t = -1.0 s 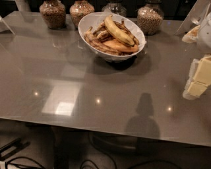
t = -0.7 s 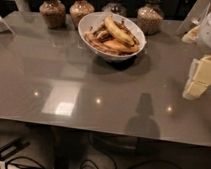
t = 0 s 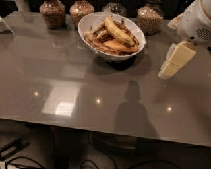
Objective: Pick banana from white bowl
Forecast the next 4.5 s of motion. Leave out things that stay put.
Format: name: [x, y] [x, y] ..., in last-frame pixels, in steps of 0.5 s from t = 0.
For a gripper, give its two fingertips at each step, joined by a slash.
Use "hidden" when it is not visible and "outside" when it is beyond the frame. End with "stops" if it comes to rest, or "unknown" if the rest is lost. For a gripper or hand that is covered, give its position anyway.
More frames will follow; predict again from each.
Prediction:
robot gripper: [162, 77]/[169, 25] [140, 59]/[154, 14] [126, 47]/[144, 9] [118, 45]/[136, 12] [102, 43]/[122, 15] [100, 40]/[119, 18] [101, 39]/[119, 20] [106, 39]/[120, 23] [111, 37]/[121, 27] [111, 36]/[120, 28]

